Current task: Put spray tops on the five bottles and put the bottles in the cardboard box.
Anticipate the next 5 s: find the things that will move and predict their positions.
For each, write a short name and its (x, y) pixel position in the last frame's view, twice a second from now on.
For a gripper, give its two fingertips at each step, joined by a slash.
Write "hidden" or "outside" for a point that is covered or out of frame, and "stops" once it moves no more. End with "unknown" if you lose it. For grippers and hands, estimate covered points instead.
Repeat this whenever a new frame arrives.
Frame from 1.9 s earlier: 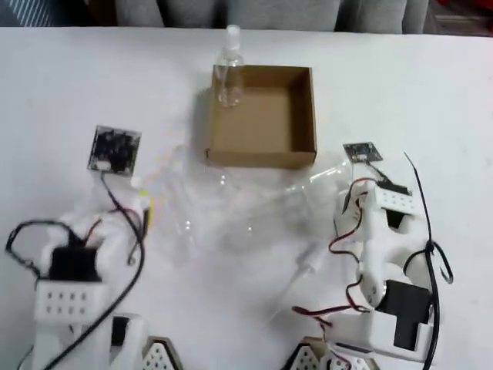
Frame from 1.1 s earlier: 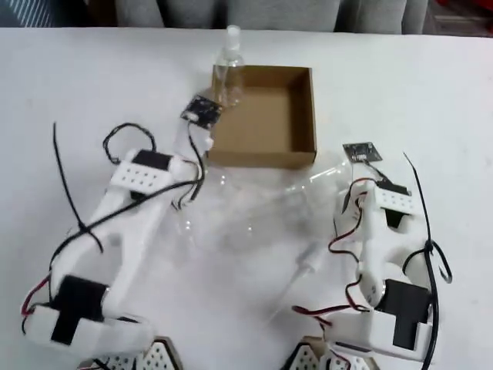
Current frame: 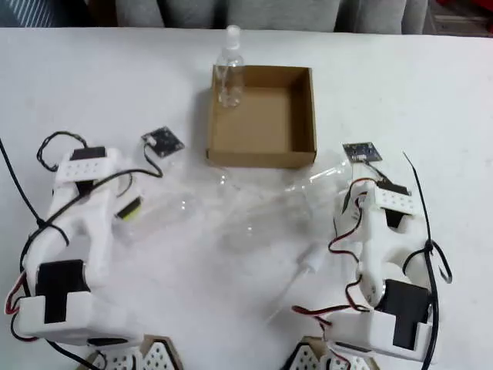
clear plastic bottle: (158, 218) (154, 215) (150, 211) (146, 208) (143, 205) (145, 205) (146, 208) (144, 217) (148, 233) (146, 240) (144, 245)
left gripper: (116, 203)/(129, 220) (130, 194)/(144, 219) (145, 186)/(160, 218) (158, 179)/(175, 217) (165, 178)/(180, 216) (165, 182)/(182, 218) (162, 187)/(181, 215) (143, 196)/(177, 215) (139, 201)/(190, 228) (139, 207)/(187, 236) (139, 209)/(182, 238)

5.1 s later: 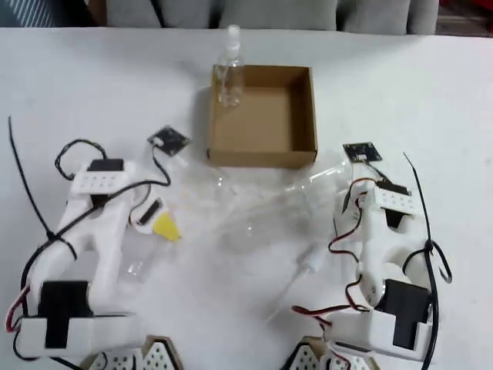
clear plastic bottle: (143, 247) (142, 247) (136, 247) (132, 245) (129, 244) stops
left gripper: (139, 210)/(180, 239) (139, 211)/(180, 243) (134, 213)/(169, 234) (129, 214)/(164, 232) (124, 216)/(159, 230) stops
right gripper: (349, 217)/(362, 219) (349, 217)/(362, 219) (349, 217)/(362, 219) (330, 233)/(349, 235) (311, 249)/(335, 250) (303, 256)/(325, 257) (336, 228)/(354, 231) (409, 220)/(426, 228) (432, 225)/(448, 234) (437, 230)/(452, 240) (435, 233)/(450, 243)

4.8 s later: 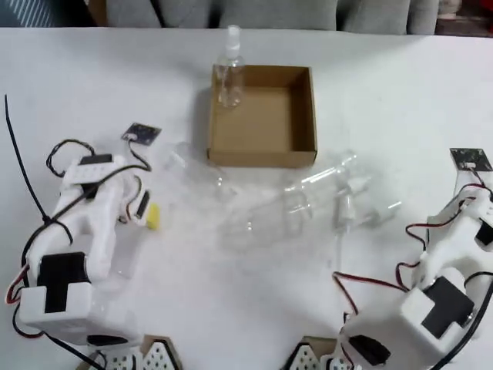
clear plastic bottle: (128, 244) (128, 244) (131, 235) (149, 197) (175, 186) (191, 189) (199, 199) (202, 202) stops
white spray top: hidden hidden hidden hidden (380, 102) (315, 59) (245, 51) (219, 71) (211, 80) (207, 84) (204, 88)
left gripper: (122, 217)/(156, 230) (122, 217)/(156, 230) (124, 205)/(160, 216) (138, 156)/(182, 166) (167, 148)/(208, 162) (184, 152)/(223, 171) (192, 162)/(228, 180) (194, 164)/(230, 183) stops
right gripper: (436, 233)/(451, 243) (433, 234)/(448, 244) (449, 215)/(465, 226) (418, 195)/(439, 205) (380, 124)/(408, 130) (296, 60)/(330, 55) (224, 55)/(261, 43) (200, 72)/(233, 62) (194, 81)/(224, 72) (190, 85)/(219, 76) (188, 89)/(216, 80)

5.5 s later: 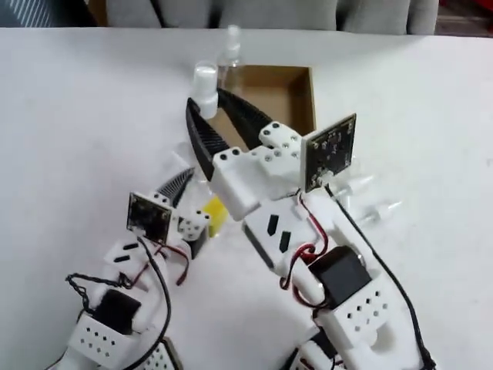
clear plastic bottle: (203, 203) (203, 203) (203, 203) (205, 203) (205, 203) (205, 201) (205, 202) (206, 196) (198, 154) (183, 89) (206, 89)
white spray top: (205, 96) (201, 124) (198, 149) (211, 163) (204, 164) (203, 162) (203, 163) (198, 156) (182, 110) (158, 39) (189, 44)
left gripper: (195, 166)/(230, 186) (195, 166)/(230, 186) (195, 166)/(230, 186) (196, 167)/(233, 186) (195, 166)/(237, 184) (193, 165)/(235, 178) (193, 165)/(235, 179) (187, 160)/(233, 171) (172, 117)/(223, 124) (151, 51)/(206, 53) (182, 53)/(228, 57)
right gripper: (190, 98)/(217, 89) (188, 126)/(212, 116) (186, 151)/(208, 142) (191, 161)/(226, 149) (211, 156)/(247, 136) (240, 141)/(250, 140) (224, 152)/(231, 151) (277, 185)/(285, 185) (314, 202)/(322, 202) (328, 205)/(336, 206) (328, 205)/(336, 206)

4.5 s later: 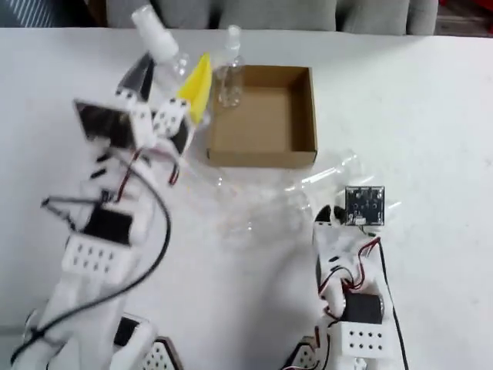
clear plastic bottle: (183, 89) (206, 89) (222, 94) (236, 101) (244, 116) (246, 132) (243, 132) (237, 124) (231, 116) (230, 109) (229, 109)
white spray top: (158, 39) (189, 44) (208, 51) (225, 57) (233, 66) (238, 81) (236, 86) (228, 83) (220, 79) (221, 73) (221, 75)
left gripper: (151, 51)/(206, 53) (182, 53)/(228, 57) (200, 59)/(245, 65) (216, 65)/(260, 73) (224, 78)/(269, 85) (230, 99)/(273, 105) (228, 102)/(270, 108) (221, 92)/(261, 98) (214, 81)/(253, 88) (214, 74)/(251, 80) (215, 77)/(249, 84)
right gripper: (328, 205)/(336, 206) (328, 205)/(336, 206) (313, 200)/(321, 200) (294, 194)/(302, 193) (262, 187)/(269, 185) (244, 184)/(250, 182) (256, 186)/(263, 184) (278, 189)/(284, 188) (299, 191)/(306, 191) (303, 192)/(310, 192) (303, 192)/(310, 192)

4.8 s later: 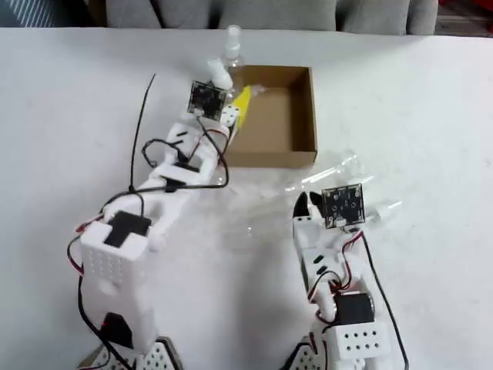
white spray top: (220, 76) (221, 72) (222, 69) (223, 68) stops
left gripper: (215, 79)/(250, 86) (215, 75)/(249, 82) (215, 72)/(250, 81) (214, 72)/(252, 83) (211, 75)/(251, 86) (204, 80)/(245, 92) (186, 114)/(230, 127) (162, 149)/(205, 161) (142, 174)/(179, 183) (144, 153)/(166, 159) (179, 131)/(200, 141)

